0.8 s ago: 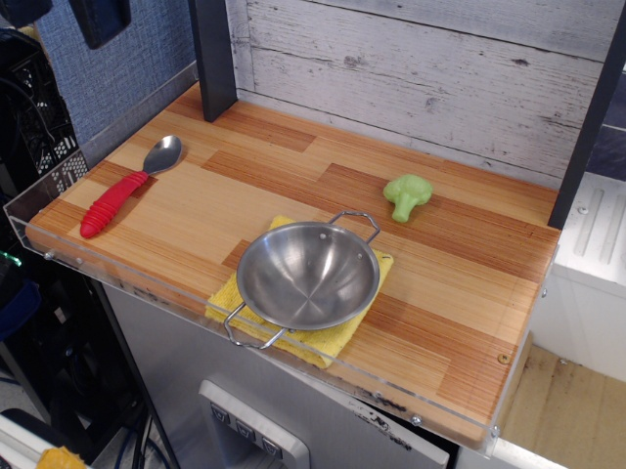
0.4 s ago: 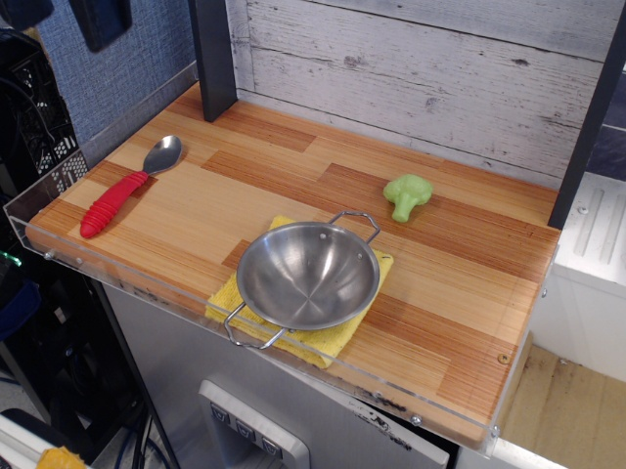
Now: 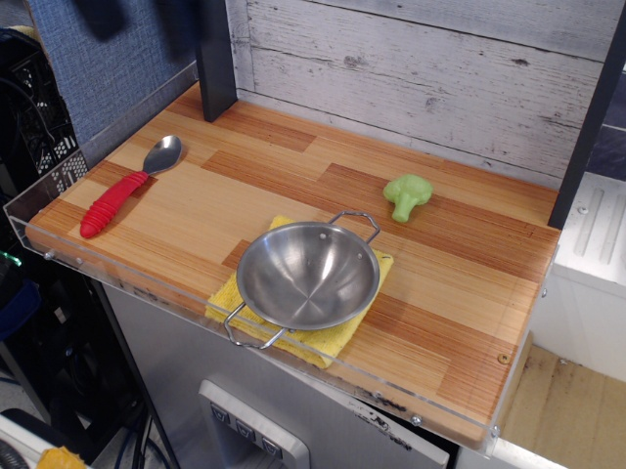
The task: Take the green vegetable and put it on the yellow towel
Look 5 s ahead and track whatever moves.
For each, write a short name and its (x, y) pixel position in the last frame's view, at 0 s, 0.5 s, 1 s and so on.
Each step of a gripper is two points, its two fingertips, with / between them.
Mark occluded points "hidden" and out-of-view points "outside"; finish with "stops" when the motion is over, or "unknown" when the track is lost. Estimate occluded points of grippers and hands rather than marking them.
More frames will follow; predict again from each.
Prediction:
green toy broccoli: (408, 194) (408, 194) (408, 194) (408, 194) (408, 194) (412, 194) (426, 194) (402, 161) (378, 77) (347, 23) (310, 72)
black robot gripper: (103, 39)/(176, 60) (258, 80)/(334, 98) (308, 108)/(379, 122) (355, 140)/(423, 153) (358, 176)/(424, 196) (371, 209)/(432, 233) (392, 213)/(445, 234) (372, 181)/(424, 196) (348, 104)/(405, 112) (316, 55)/(380, 65) (277, 103)/(339, 119)

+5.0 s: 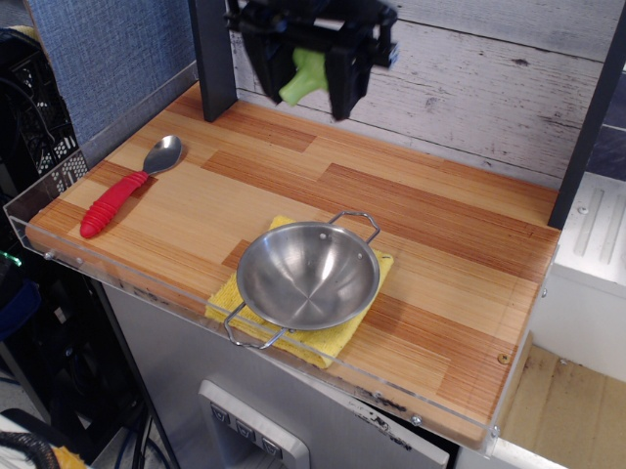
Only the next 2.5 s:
green toy broccoli: (310, 72) (306, 164) (302, 237) (301, 271) (309, 263) (308, 264)
black robot gripper: (277, 103)/(339, 119) (274, 187)/(331, 211) (267, 245)/(322, 276) (251, 241)/(314, 278) (214, 132)/(288, 163) (168, 20)/(250, 41)

